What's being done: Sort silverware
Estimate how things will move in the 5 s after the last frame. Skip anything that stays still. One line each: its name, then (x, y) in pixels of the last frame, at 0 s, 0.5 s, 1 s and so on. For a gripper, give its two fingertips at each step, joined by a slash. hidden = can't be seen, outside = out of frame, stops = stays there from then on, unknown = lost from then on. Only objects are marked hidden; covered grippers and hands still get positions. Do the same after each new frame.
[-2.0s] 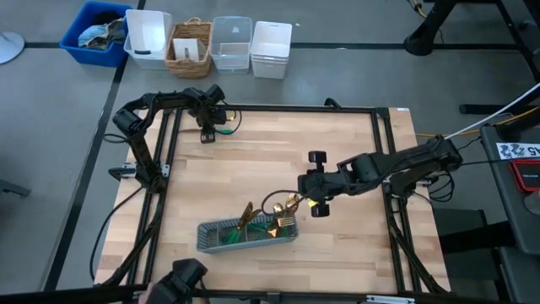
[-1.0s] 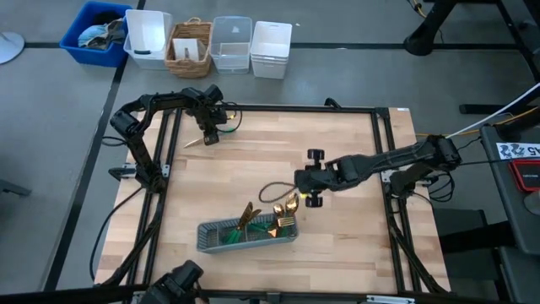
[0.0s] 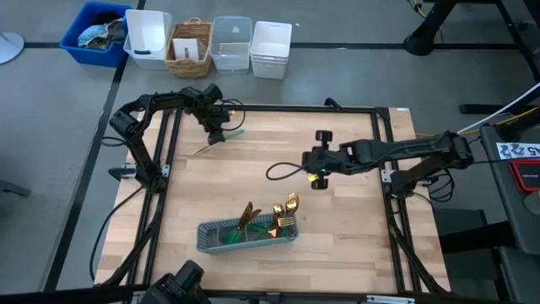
gold knife with green handle: (219, 143) (224, 144) (228, 146) (234, 149) (237, 152) (240, 156) stops
robot's left gripper: (224, 140)/(224, 141) (229, 141)/(229, 142) (232, 144)/(232, 144) (238, 147)/(238, 148) (245, 150)/(244, 151) (247, 154)/(246, 155) stops
robot's right gripper: (306, 160)/(306, 157) (304, 144)/(304, 141) (285, 147)/(284, 142) (268, 150)/(265, 141) (265, 149)/(262, 141) (262, 152)/(259, 144) (265, 154)/(262, 146) stops

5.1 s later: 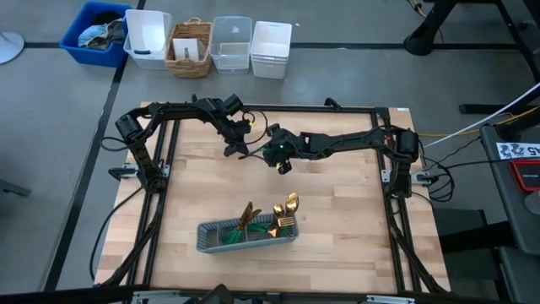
gold knife with green handle: (245, 156) (244, 155) (243, 153) (244, 149) (251, 143) (274, 128) (284, 121) (283, 123) (277, 128) (272, 132) (270, 134)
robot's left gripper: (249, 153)/(248, 154) (248, 149)/(247, 150) (249, 151)/(248, 155) (245, 136)/(244, 141) (231, 131)/(230, 136) (228, 136)/(228, 141) (237, 149)/(236, 154) (249, 157)/(247, 162) (256, 140)/(255, 146) (251, 127)/(251, 134) (248, 131)/(248, 140)
robot's right gripper: (264, 150)/(264, 149) (265, 147)/(265, 146) (265, 147)/(264, 146) (263, 145)/(263, 144) (261, 134)/(261, 133) (277, 127)/(277, 126) (301, 133)/(302, 132) (303, 134)/(303, 133) (295, 142)/(295, 141) stops

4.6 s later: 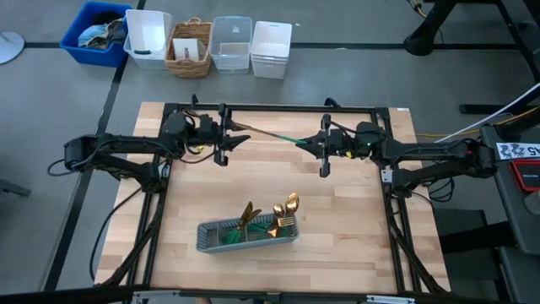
gold knife with green handle: (271, 133) (270, 135) (269, 136) (269, 137) (269, 137) (261, 139) (250, 141) (239, 159) (229, 189) (220, 213) (219, 218)
robot's left gripper: (251, 128)/(250, 136) (247, 132)/(247, 140) (244, 131)/(244, 139) (243, 128)/(243, 137) (250, 133)/(250, 136) (250, 135)/(250, 135) (235, 131)/(235, 131) (205, 160)/(205, 160) (213, 185)/(213, 185) (217, 205)/(217, 206) (228, 213)/(225, 217)
robot's right gripper: (295, 143)/(296, 142) (295, 144)/(295, 143) (295, 144)/(295, 143) (294, 145)/(295, 144) (294, 145)/(295, 144) (294, 146)/(295, 144) (295, 148)/(295, 140) (304, 154)/(304, 146) (309, 179)/(308, 172) (304, 199)/(302, 192) (300, 199)/(299, 193)

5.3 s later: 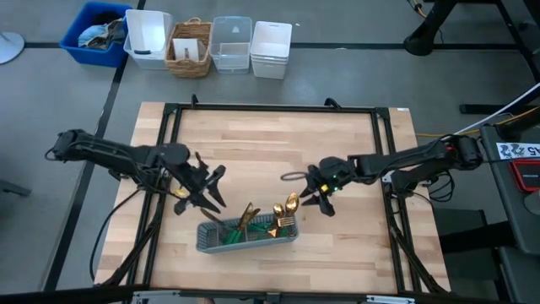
gold knife with green handle: (218, 221) (218, 221) (192, 230) (170, 239) stops
gray cutlery basket with silverware: (247, 232) (247, 232) (221, 241) (193, 253) stops
robot's left gripper: (226, 208)/(221, 213) (223, 190)/(220, 195) (225, 160)/(225, 164) (220, 161)/(220, 164) (213, 158)/(213, 161) (197, 158)/(196, 161) (203, 161)/(203, 164) (211, 168)/(211, 171) stops
robot's right gripper: (301, 204)/(299, 197) (293, 217)/(292, 210) (272, 227)/(271, 220) (248, 245)/(246, 238) (245, 244)/(243, 237) (264, 217)/(261, 208) (304, 191)/(304, 182) (328, 183)/(328, 175) (337, 173)/(338, 165) (334, 171)/(335, 163) (333, 166)/(336, 159)

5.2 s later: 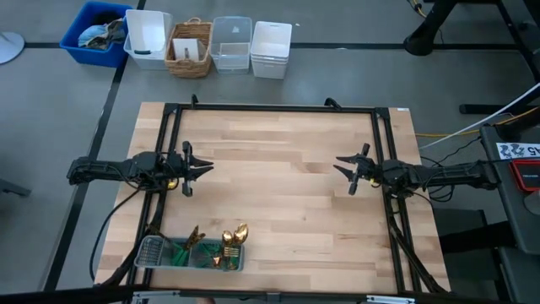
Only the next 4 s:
robot's right gripper: (333, 166)/(336, 159) (334, 165)/(337, 158) (340, 160)/(342, 153) stops

